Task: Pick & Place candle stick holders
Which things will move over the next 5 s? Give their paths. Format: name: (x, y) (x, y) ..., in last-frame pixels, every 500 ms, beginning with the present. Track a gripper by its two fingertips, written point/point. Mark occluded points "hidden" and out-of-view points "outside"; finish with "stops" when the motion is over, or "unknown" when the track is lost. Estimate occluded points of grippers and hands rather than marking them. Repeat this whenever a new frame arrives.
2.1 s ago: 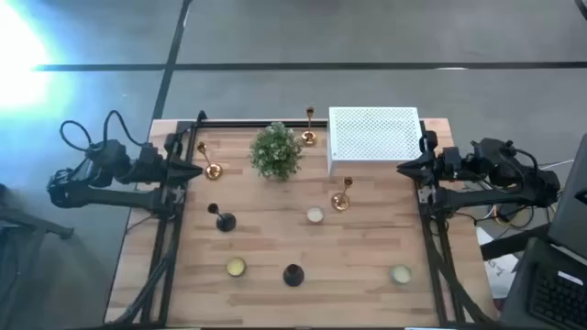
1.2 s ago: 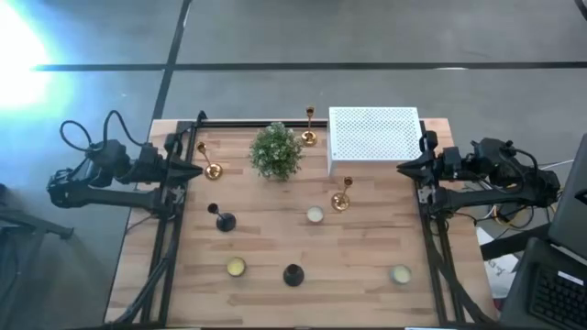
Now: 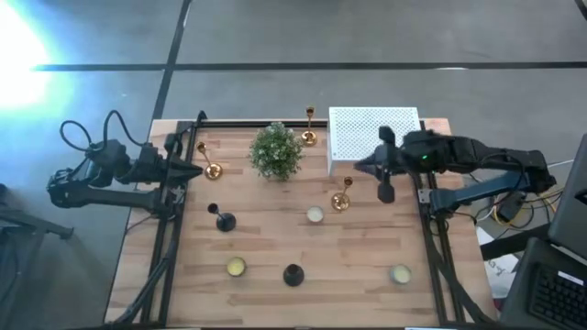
gold candlestick holder: (342, 195) (342, 195) (342, 195) (342, 195) (342, 195) (342, 195) (342, 195) (352, 184) (369, 164) (386, 138) (400, 108)
robot's right gripper: (355, 170)/(355, 168) (368, 202)/(368, 200) (361, 200)/(363, 198) (358, 192)/(362, 186) (356, 191)/(360, 186) (348, 193)/(350, 191) (340, 189)/(343, 186) (341, 187)/(341, 186) (357, 170)/(357, 170) (397, 124)/(397, 123) (400, 96)/(400, 95)

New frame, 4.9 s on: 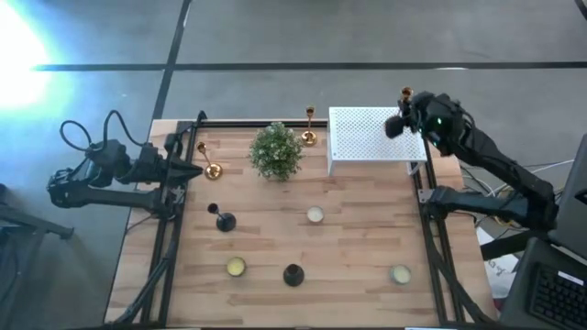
gold candlestick holder: (400, 111) (401, 98) (398, 98) (404, 101) (404, 100) (402, 101) stops
robot's right gripper: (399, 101)/(400, 101) (399, 87)/(400, 87) (402, 85)/(402, 85) (406, 89)/(407, 89) (408, 89)/(409, 89) (404, 92)/(404, 92) (403, 94)/(403, 94) (400, 98)/(404, 98) (397, 96)/(411, 96) (395, 106)/(409, 105) (395, 133)/(406, 129)

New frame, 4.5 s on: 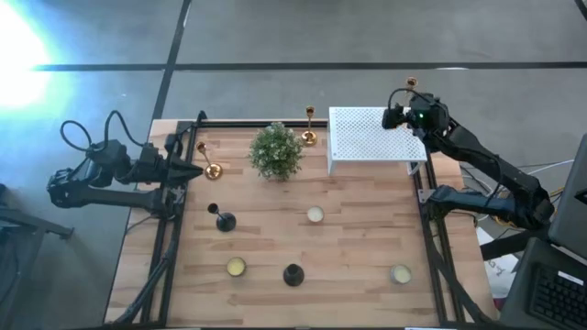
robot's right gripper: (395, 106)/(409, 105) (395, 133)/(406, 129) (372, 159)/(377, 150) (333, 151)/(339, 140) (320, 129)/(327, 120) (313, 127)/(320, 118) (309, 129)/(316, 120) (307, 126)/(313, 118) (305, 124)/(312, 115) (303, 125)/(307, 119) (306, 121)/(306, 121)

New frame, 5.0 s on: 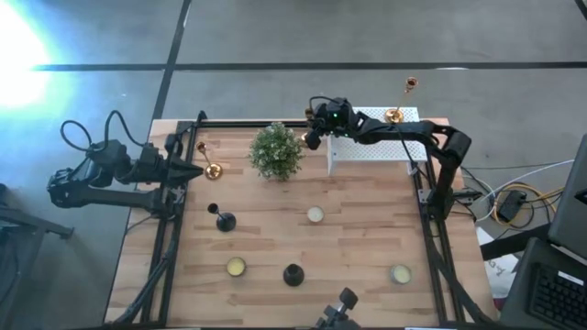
gold candlestick holder: (308, 129) (331, 118) (354, 107) (367, 108) (371, 109) (374, 109) (379, 108) stops
robot's right gripper: (306, 121)/(306, 121) (319, 102)/(319, 102) (357, 99)/(358, 99) (368, 100)/(368, 100) (378, 102)/(378, 102) (374, 100)/(375, 100) (383, 100)/(383, 100) (380, 101)/(381, 101) (381, 100)/(381, 100) (379, 102)/(384, 101) (374, 103)/(389, 101)

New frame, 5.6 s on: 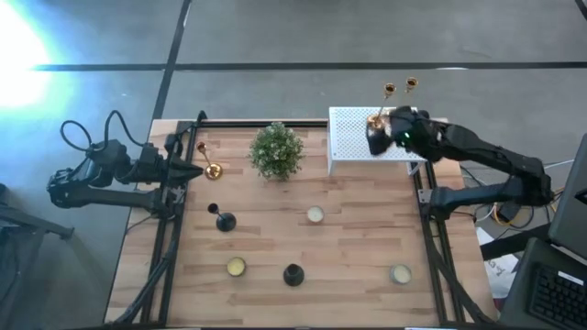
robot's left gripper: (217, 174)/(217, 176) (217, 174)/(217, 176) (217, 174)/(217, 176) (217, 172)/(216, 175) (218, 166)/(218, 168) (219, 158)/(219, 160) (207, 174)/(209, 175) (206, 179)/(208, 180) (204, 167)/(212, 170) (201, 158)/(211, 161) (203, 155)/(212, 157)
robot's right gripper: (375, 129)/(389, 122) (374, 175)/(379, 163) (386, 186)/(386, 174) (397, 189)/(396, 183) (396, 182)/(396, 178) (396, 179)/(396, 176) (396, 174)/(396, 171) stops

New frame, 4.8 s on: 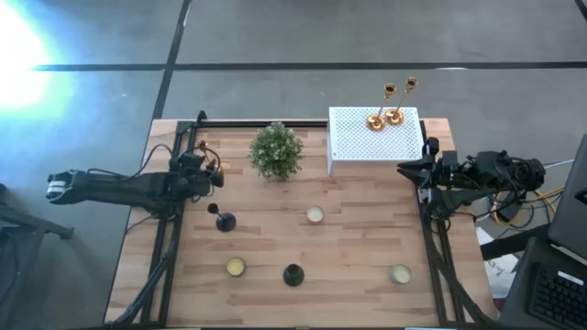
gold candlestick holder: (210, 161) (210, 163) (225, 160) (214, 135) (263, 138) (298, 140) (311, 148) (317, 152) (320, 156) (322, 159) (325, 159)
robot's left gripper: (206, 157)/(215, 161) (209, 157)/(210, 157) (224, 154)/(225, 154) (223, 132)/(224, 133) (269, 132)/(270, 133) (301, 131)/(301, 133) (315, 145)/(315, 147) (320, 149)/(320, 150) (324, 153)/(324, 155) (322, 157)/(322, 158) (323, 139)/(322, 149)
robot's right gripper: (397, 170)/(397, 167) (397, 170)/(397, 166) (396, 170)/(396, 167) (389, 170)/(389, 167) (377, 171)/(378, 167) (364, 173)/(365, 169) (351, 165)/(353, 159) (336, 167)/(338, 161) (325, 164)/(327, 158) (315, 162)/(316, 160) (329, 146)/(330, 146)

